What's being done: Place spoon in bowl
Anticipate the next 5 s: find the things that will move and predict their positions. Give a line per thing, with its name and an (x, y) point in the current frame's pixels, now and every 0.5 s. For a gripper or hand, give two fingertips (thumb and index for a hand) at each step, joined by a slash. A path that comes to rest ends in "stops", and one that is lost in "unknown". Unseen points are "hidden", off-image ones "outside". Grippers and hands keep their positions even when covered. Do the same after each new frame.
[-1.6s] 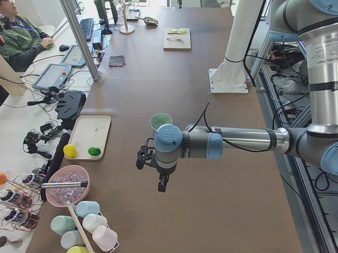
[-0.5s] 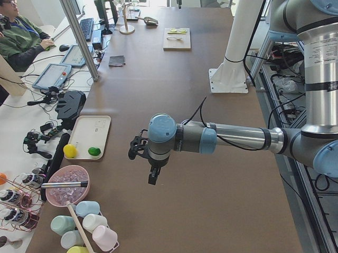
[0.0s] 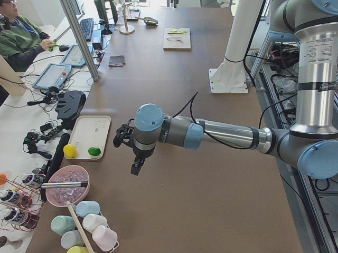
light green bowl: (161, 122) (161, 122) (161, 122) hidden hidden hidden hidden (158, 79) (160, 78) (162, 76) (165, 74)
robot's left gripper: (137, 172)/(145, 154) (130, 166)/(139, 149) (141, 151)/(147, 136) (150, 142)/(154, 128) (156, 140)/(159, 128) (158, 134)/(159, 131) (154, 117)/(154, 116) (155, 92)/(155, 91) (163, 82)/(163, 81) (163, 83)/(163, 74) (153, 96)/(155, 85)
robot's right gripper: (174, 8)/(171, 3) (169, 8)/(166, 4) (167, 19)/(166, 14) (167, 26)/(166, 21) (167, 26)/(167, 22) (167, 26)/(166, 22) (167, 26)/(167, 22) (167, 27)/(167, 22) (167, 27)/(167, 23) stops

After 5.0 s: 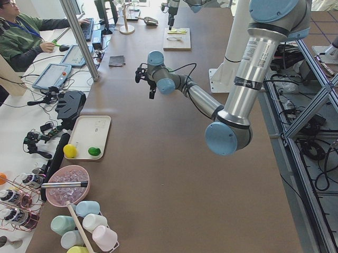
white spoon: (175, 38) (175, 38) (175, 38) (175, 38) (175, 39) (175, 39) (175, 41) (173, 46) (171, 51) (168, 58) (166, 66)
hand on the right: (83, 23)/(90, 22) (82, 21)/(88, 20) (81, 20)/(86, 18) (74, 24)/(78, 22) (67, 28)/(70, 28) (62, 32)/(66, 32) (59, 34)/(63, 36) stops
robot's left gripper: (152, 99)/(154, 87) (139, 142)/(146, 128) (138, 155)/(147, 141) stops
robot's right gripper: (169, 29)/(168, 25) (171, 31)/(170, 27) (172, 36)/(172, 30) (172, 39)/(173, 34) (172, 40)/(173, 35) (172, 39)/(172, 37) (171, 39)/(171, 38) (168, 41)/(168, 40) (166, 52)/(167, 51) (161, 65)/(162, 64) (160, 68)/(162, 66)

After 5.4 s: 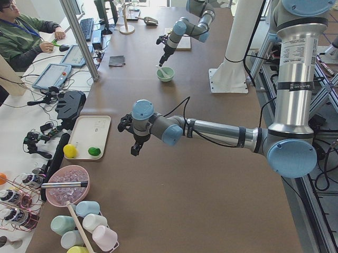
hand on the right: (59, 35)/(63, 36) (59, 35)/(63, 36) (59, 35)/(63, 36) (59, 35)/(63, 36) (59, 35)/(63, 36) (59, 35)/(63, 36) (59, 33)/(63, 34) (59, 32)/(63, 31) (58, 30)/(63, 28) stops
robot's left gripper: (137, 154)/(146, 140) (137, 156)/(145, 141) (142, 173)/(149, 156) (147, 188)/(153, 169) (158, 186)/(163, 167) (164, 188)/(168, 169) stops
robot's right gripper: (159, 65)/(164, 60) (159, 47)/(161, 41) (159, 27)/(158, 21) (168, 9)/(165, 4) (178, 5)/(176, 0) (179, 5)/(177, 1) stops

